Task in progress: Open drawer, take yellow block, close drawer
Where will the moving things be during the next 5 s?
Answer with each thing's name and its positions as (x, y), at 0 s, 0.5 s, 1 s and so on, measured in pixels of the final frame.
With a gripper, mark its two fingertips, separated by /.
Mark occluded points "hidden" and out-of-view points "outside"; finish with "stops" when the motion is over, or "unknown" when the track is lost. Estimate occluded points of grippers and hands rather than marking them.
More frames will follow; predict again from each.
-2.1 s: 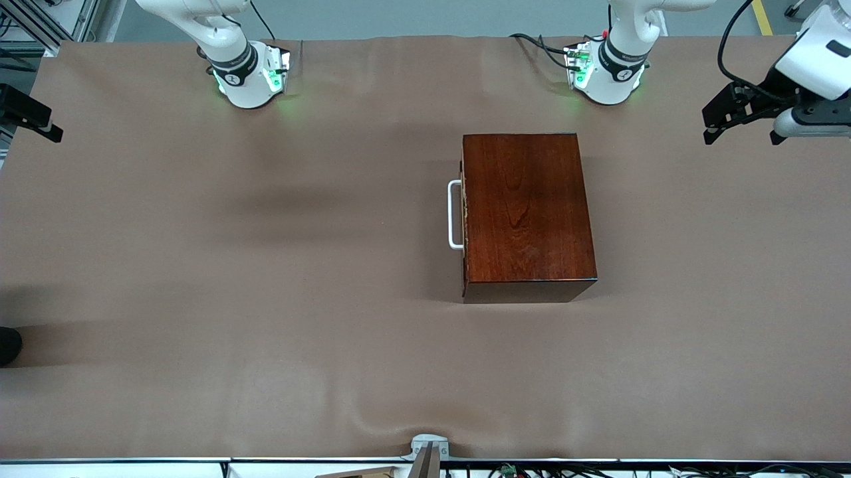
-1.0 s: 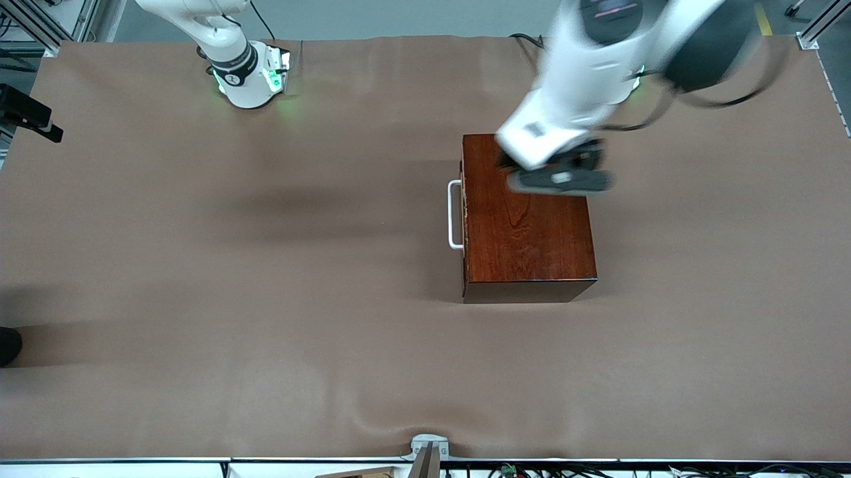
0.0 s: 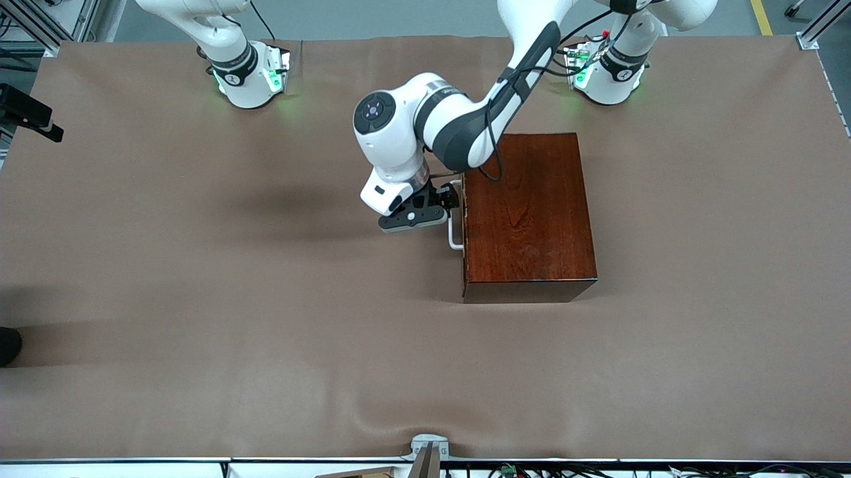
wooden drawer with white handle: (516, 215) (516, 215) (502, 216) (488, 216) (468, 216) stops
yellow block: hidden hidden hidden (461, 202) (443, 203) stops
robot's left gripper: (408, 221)/(446, 214) (420, 222)/(455, 214) (408, 225)/(443, 216) (385, 223)/(421, 215) (366, 223)/(403, 216) (358, 226)/(395, 219) (357, 223)/(395, 215) (444, 185)/(494, 169) (627, 176)/(686, 162) (710, 167)/(770, 160) (720, 159)/(780, 156)
robot's right gripper: (3, 137)/(61, 137) (1, 137)/(59, 137) (1, 137)/(59, 137) (3, 137)/(61, 137) (3, 137)/(61, 137) (3, 137)/(61, 137) (3, 137)/(61, 137) (7, 150)/(64, 150) (13, 176)/(71, 177) (31, 194)/(89, 195) (88, 198)/(136, 213)

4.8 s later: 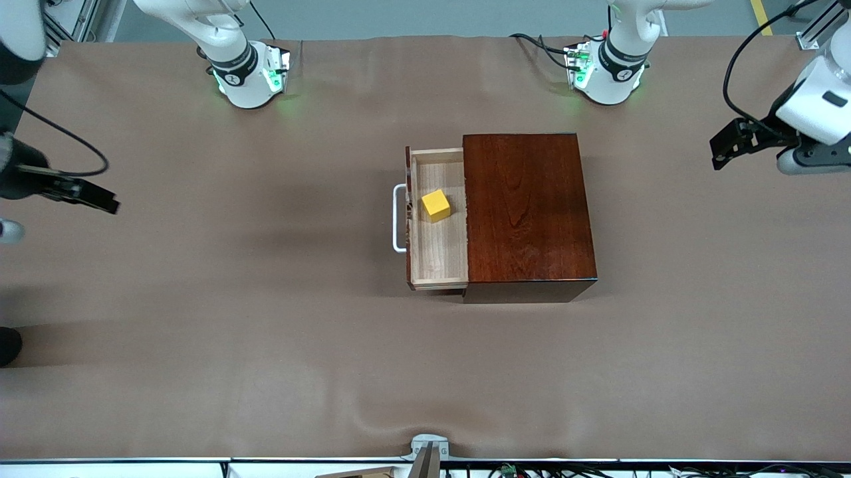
yellow block: (436, 204) (436, 204) (436, 204) (436, 204) (436, 204) (436, 204) (436, 204) (435, 204) (434, 204) (432, 203) (376, 218)
robot's right gripper: (62, 196)/(114, 208) (144, 200)/(185, 223) (242, 199)/(270, 234) (333, 195)/(353, 232) (391, 188)/(404, 226) (422, 189)/(432, 225) (426, 190)/(437, 225) (428, 196)/(437, 224) (432, 199)/(439, 219) (423, 197)/(429, 219) (371, 206)/(381, 229)

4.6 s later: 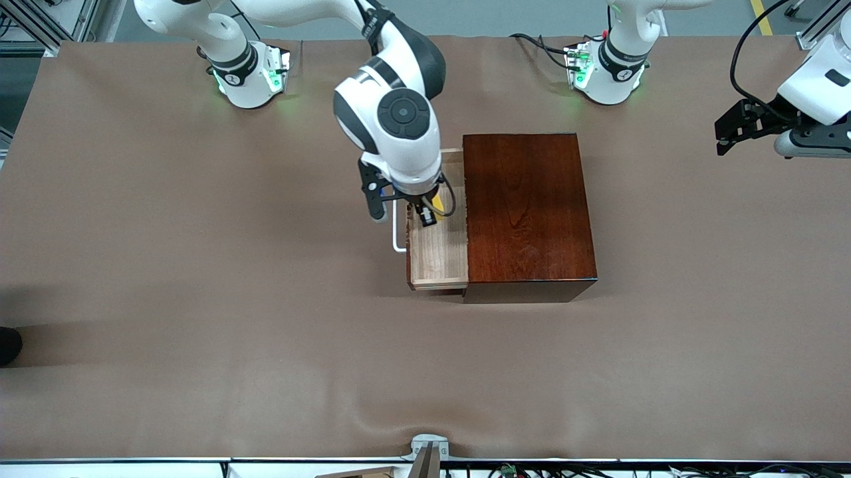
wooden drawer with white handle: (461, 218) (461, 218) (461, 218) (461, 218) (461, 218) (461, 218) (461, 218) (464, 218) (494, 217) (514, 215) (516, 215)
yellow block: (432, 203) (369, 220) (306, 237) (234, 247) (185, 251) (179, 258) stops
robot's left gripper: (721, 151)/(783, 154) (719, 151)/(780, 154) (688, 148)/(748, 153) (518, 164)/(569, 161) (399, 196)/(441, 182) (343, 212)/(378, 195) (346, 231)/(375, 210) (365, 233)/(389, 208) (395, 235)/(415, 206) (426, 239)/(443, 206) (403, 235)/(427, 203)
robot's right gripper: (420, 197)/(426, 219) (361, 208)/(372, 231) (294, 233)/(309, 254) (213, 245)/(235, 258) (170, 254)/(193, 260) (165, 263)/(186, 263) (164, 263)/(184, 261) (163, 264)/(185, 263) (148, 264)/(183, 262) (116, 259)/(154, 256) (84, 248)/(129, 242)

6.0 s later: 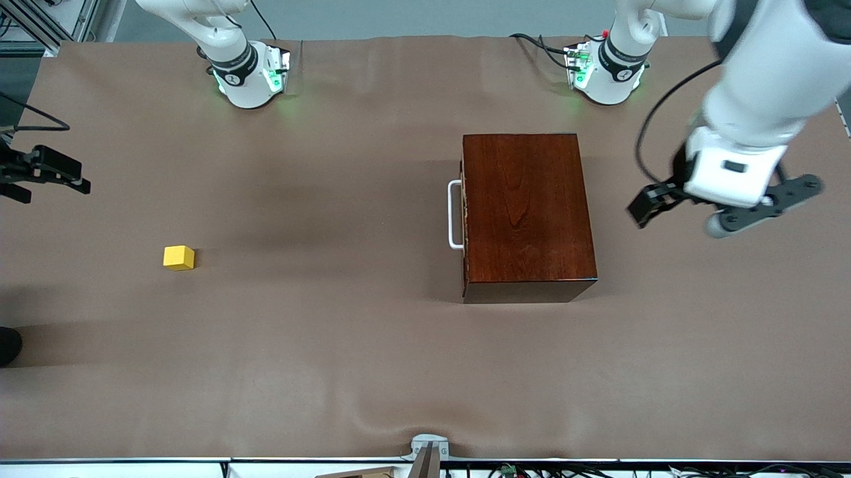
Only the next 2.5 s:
robot's left gripper: (638, 224)/(687, 202) (717, 179)/(775, 173) (723, 144)/(784, 142) (715, 140)/(775, 140) (724, 138)/(785, 137) (723, 138)/(783, 137)
robot's right gripper: (33, 198)/(88, 190) (28, 178)/(84, 169) (19, 168)/(77, 160) stops

